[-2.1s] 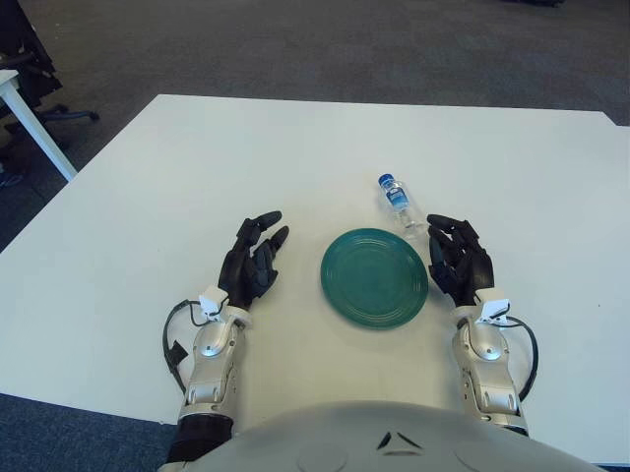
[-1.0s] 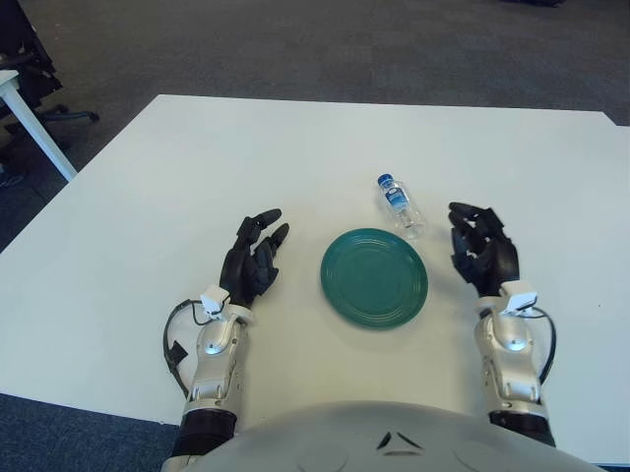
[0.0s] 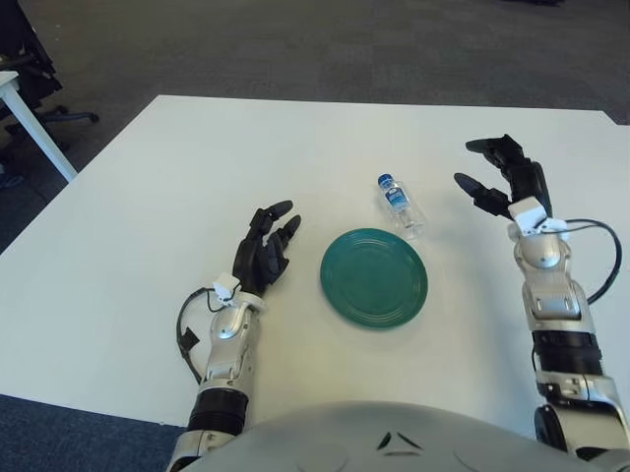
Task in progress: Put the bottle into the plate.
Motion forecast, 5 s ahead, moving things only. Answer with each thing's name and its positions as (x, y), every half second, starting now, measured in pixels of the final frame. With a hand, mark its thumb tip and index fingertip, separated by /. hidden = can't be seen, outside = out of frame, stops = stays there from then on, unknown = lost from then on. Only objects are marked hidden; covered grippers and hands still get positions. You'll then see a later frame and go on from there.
left robot hand: (276, 236)/(291, 204) (285, 234)/(301, 202) (294, 233)/(310, 200) (297, 231)/(314, 199) (303, 230)/(319, 199) (306, 225)/(322, 196) (309, 220)/(326, 193) (312, 215)/(329, 191) stops
right robot hand: (455, 176)/(467, 146) (446, 175)/(462, 144) (436, 173)/(455, 142) (421, 167)/(443, 139) (411, 159)/(439, 133) (407, 167)/(441, 135) (403, 175)/(443, 138) (400, 182)/(444, 142) (399, 189)/(440, 152) (395, 193)/(434, 159) (397, 200)/(434, 169)

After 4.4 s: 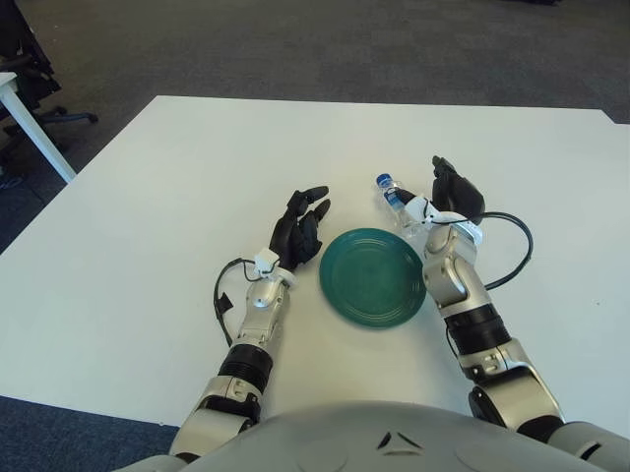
clear plastic bottle with blue cap: (401, 206) (392, 204) (383, 201) (373, 198) (371, 194) stops
left robot hand: (311, 214)/(328, 190) (310, 216)/(327, 188) (309, 218)/(326, 186) (308, 218)/(326, 185) (307, 217)/(324, 185) (306, 216)/(324, 184) (305, 211)/(322, 181) (305, 210)/(321, 180) (304, 208)/(320, 179) stops
right robot hand: (395, 192)/(434, 157) (396, 198)/(434, 167) (398, 205)/(434, 177) (399, 210)/(434, 183) (405, 202)/(441, 173) (404, 200)/(440, 171) (416, 195)/(451, 163) (418, 205)/(437, 166) (420, 215)/(423, 170) (419, 221)/(409, 171) (406, 210)/(390, 163)

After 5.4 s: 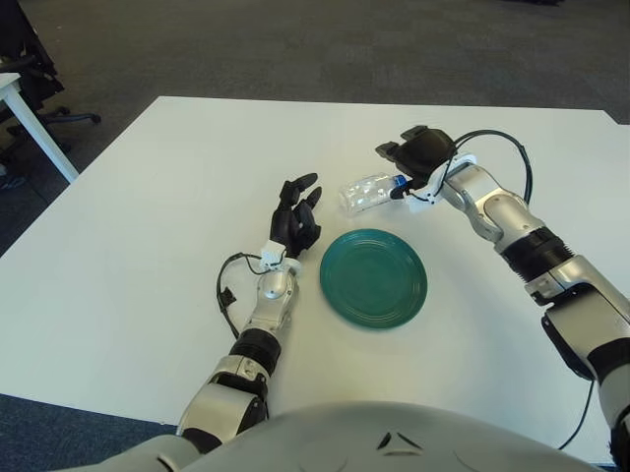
left robot hand: (304, 204)/(317, 176) (304, 201)/(318, 173) (304, 201)/(317, 172) (303, 199)/(316, 171) (302, 197)/(314, 168) (300, 195)/(309, 166) (297, 193)/(304, 164) (296, 192)/(302, 163) (296, 191)/(299, 162) (295, 190)/(297, 159) (294, 188)/(296, 156)
right robot hand: (391, 195)/(376, 149) (382, 192)/(368, 147) (377, 193)/(362, 150) (369, 198)/(354, 157) (365, 204)/(350, 163) (364, 208)/(351, 168) (364, 212)/(351, 173) (365, 212)/(351, 173) (365, 212)/(351, 172) (369, 213)/(355, 171) (374, 215)/(361, 171)

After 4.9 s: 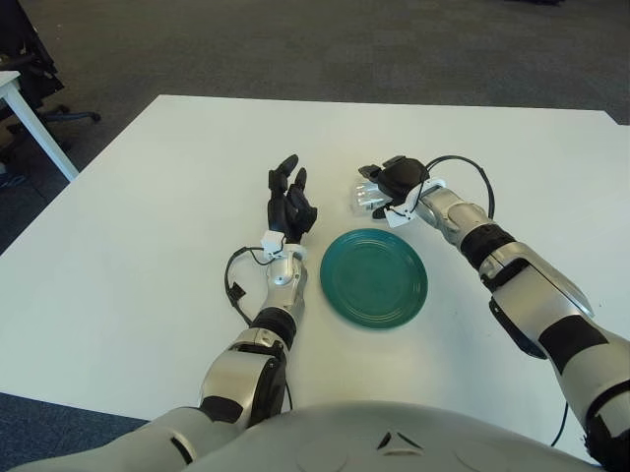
clear plastic bottle with blue cap: (383, 195) (385, 196) (387, 197) (389, 197) (390, 195) (388, 182) (384, 167) (387, 162) (395, 183) (405, 208) (407, 229)
left robot hand: (294, 188)/(296, 156) (292, 187)/(292, 156) (289, 186)/(289, 156) (284, 187)/(285, 157) (280, 188)/(282, 158) (279, 189)/(282, 164) (279, 189)/(282, 167) (281, 190)/(282, 169) (282, 190)/(284, 170) stops
right robot hand: (373, 214)/(359, 170) (377, 217)/(366, 174) (381, 219)/(372, 178) (386, 219)/(374, 179) (390, 216)/(375, 176) (386, 203)/(372, 164) (383, 189)/(369, 149) (386, 185)/(372, 143) (397, 206)/(378, 164) (409, 232)/(386, 188) (413, 251)/(388, 208)

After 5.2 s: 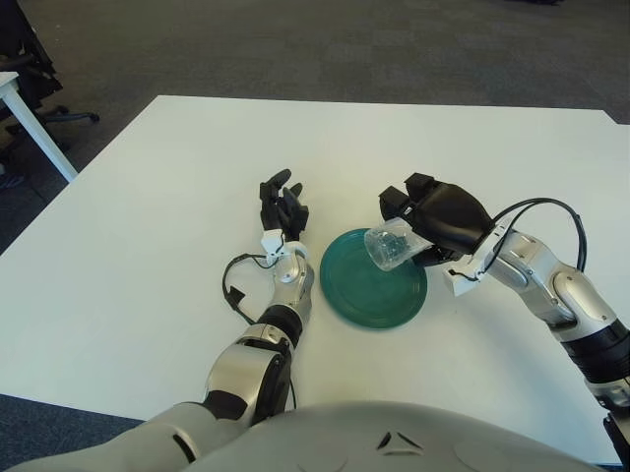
clear plastic bottle with blue cap: (406, 238) (396, 252) (385, 261) (380, 266) (379, 271) (377, 272) (364, 272) (356, 263) stops
left robot hand: (285, 190)/(289, 170) (290, 191)/(291, 172) (294, 192)/(299, 170) (296, 191)/(304, 167) (295, 190)/(303, 167) (294, 190)/(306, 165) (286, 193)/(293, 162) (280, 191)/(280, 152) (285, 189)/(280, 150) (288, 189)/(286, 155) (290, 190)/(293, 160)
right robot hand: (413, 260)/(387, 217) (406, 274)/(376, 231) (396, 282)/(365, 240) (393, 285)/(361, 244) (391, 290)/(361, 248) (387, 297)/(360, 249) (383, 299)/(351, 244) (389, 299)/(348, 233) (388, 294)/(346, 225) (392, 249)/(363, 191) (397, 204)/(380, 157)

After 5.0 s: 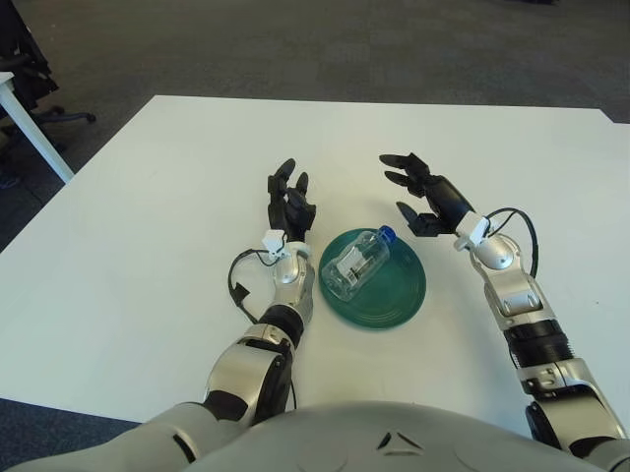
left robot hand: (290, 190)/(293, 160) (286, 188)/(288, 163) (274, 190)/(277, 162) (262, 202)/(268, 172) (262, 217)/(272, 189) (250, 233)/(263, 204) (246, 235)/(260, 207) (245, 236)/(259, 208) (244, 237)/(259, 208) (244, 234)/(258, 206) (252, 223)/(266, 198)
right robot hand: (397, 204)/(380, 157) (408, 178)/(391, 152) (411, 182)/(394, 157) (417, 190)/(400, 170) (427, 197)/(411, 180) (424, 201)/(405, 181) (412, 209)/(393, 183) (413, 209)/(394, 182) (415, 208)/(396, 181) (421, 206)/(411, 179) (426, 201)/(434, 170)

